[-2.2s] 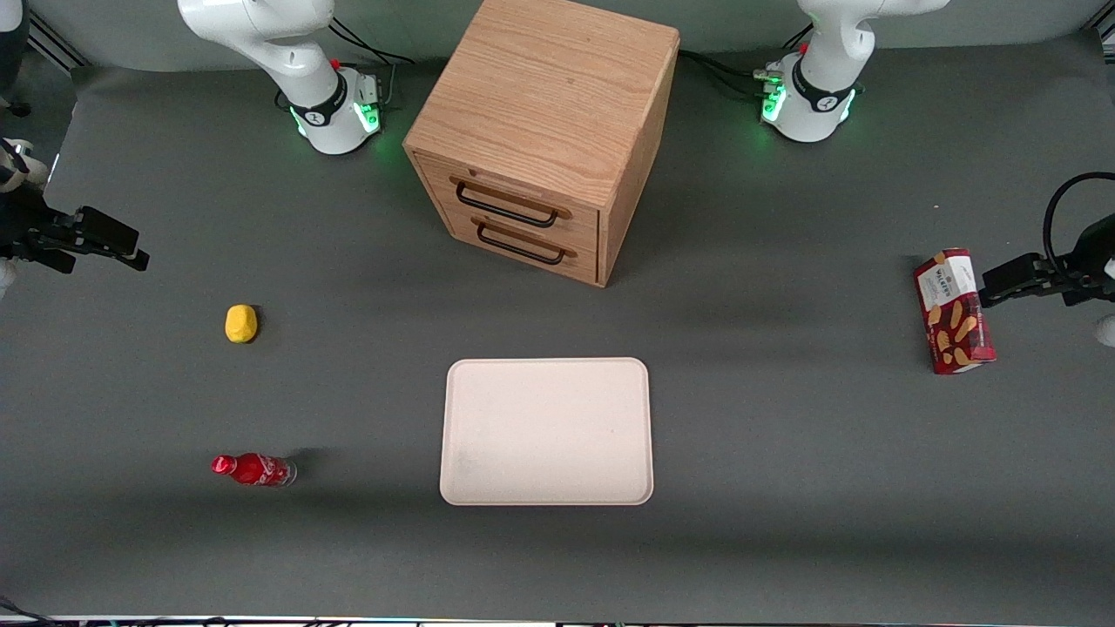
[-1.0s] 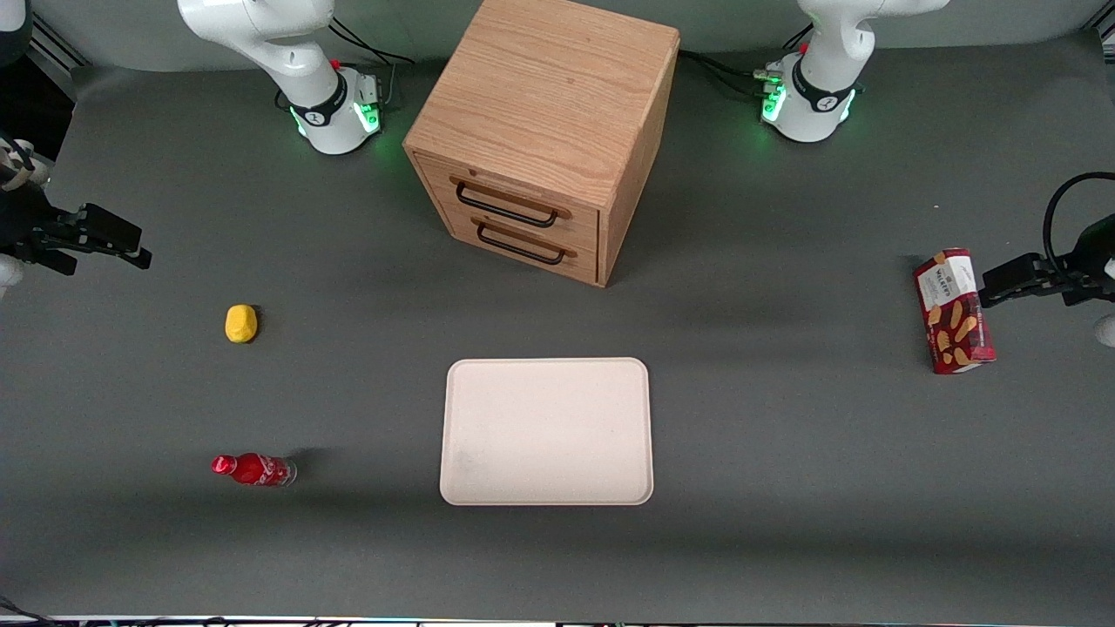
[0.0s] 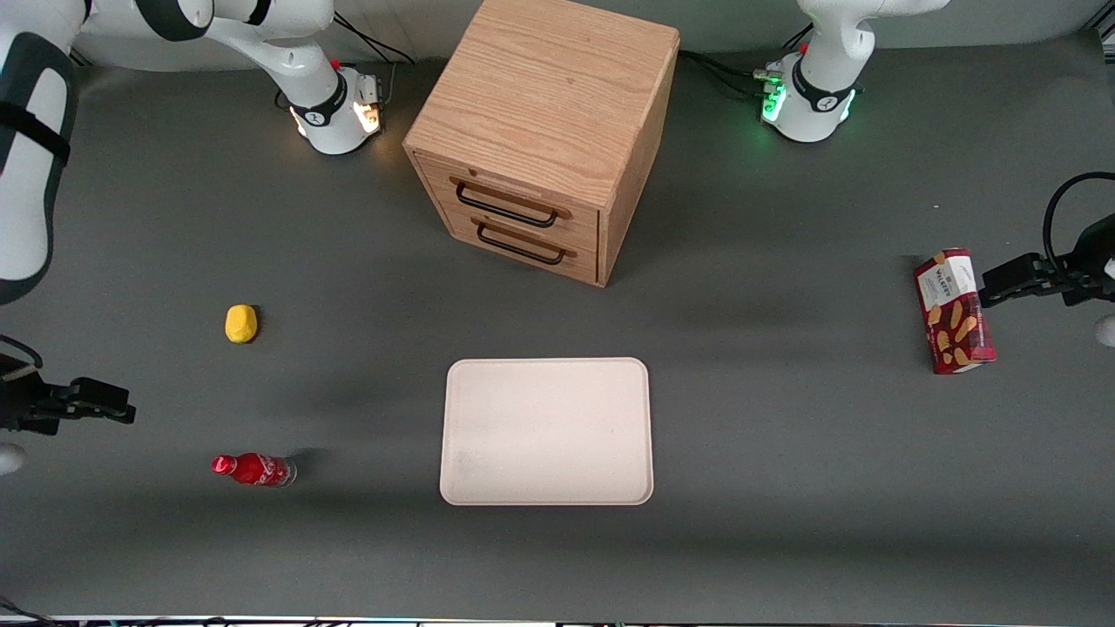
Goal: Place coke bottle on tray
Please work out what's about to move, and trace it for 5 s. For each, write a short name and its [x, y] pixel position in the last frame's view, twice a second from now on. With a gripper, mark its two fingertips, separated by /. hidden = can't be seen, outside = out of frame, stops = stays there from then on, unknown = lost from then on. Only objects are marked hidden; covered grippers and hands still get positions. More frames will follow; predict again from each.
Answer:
red coke bottle: [256, 470] [256, 470] [256, 470] [256, 470] [256, 470] [256, 470] [256, 470] [221, 439] [165, 388] [178, 361] [320, 346]
gripper: [63, 428]/[132, 418] [93, 455]/[161, 442] [127, 457]/[190, 444] [182, 463]/[236, 452] [191, 474]/[244, 464] [196, 472]/[249, 462] [219, 470]/[237, 466] [203, 462]/[222, 459] [116, 390]/[138, 385] [114, 347]/[139, 341] [284, 315]/[308, 314]

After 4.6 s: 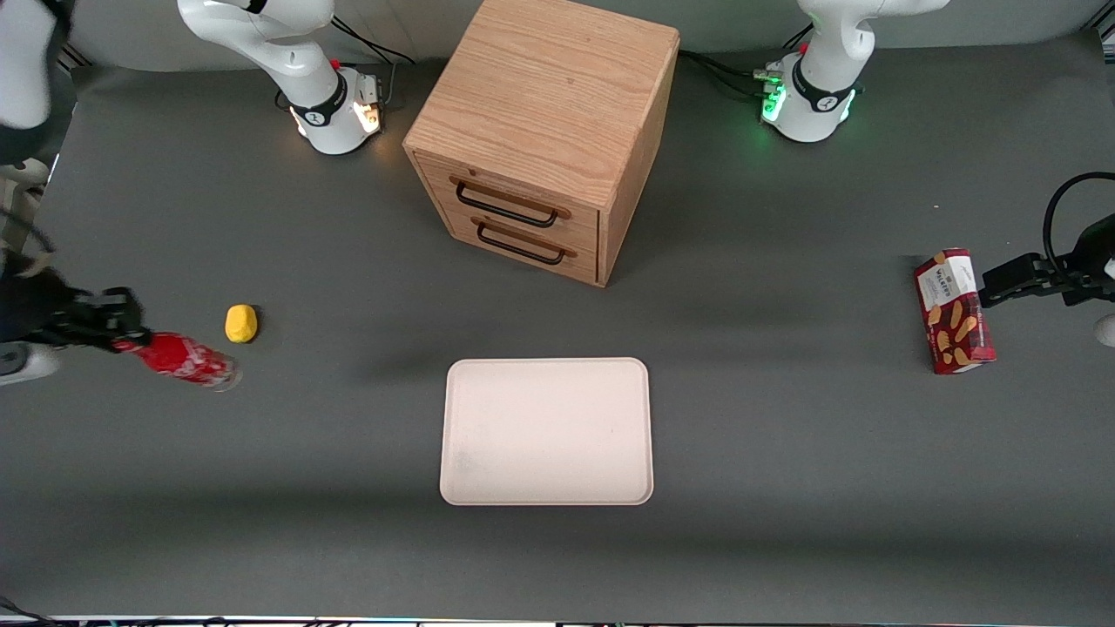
red coke bottle: [181, 359] [337, 344] [427, 359] [443, 408] [451, 438] [455, 448] stops
gripper: [128, 345]/[152, 340] [304, 312]/[328, 312] [395, 328]/[418, 330] [415, 396]/[435, 399] [423, 430]/[441, 433] [429, 439]/[447, 441] [418, 436]/[457, 442] [378, 401]/[437, 410] [262, 296]/[333, 308] [97, 271]/[172, 272] [69, 261]/[142, 260]

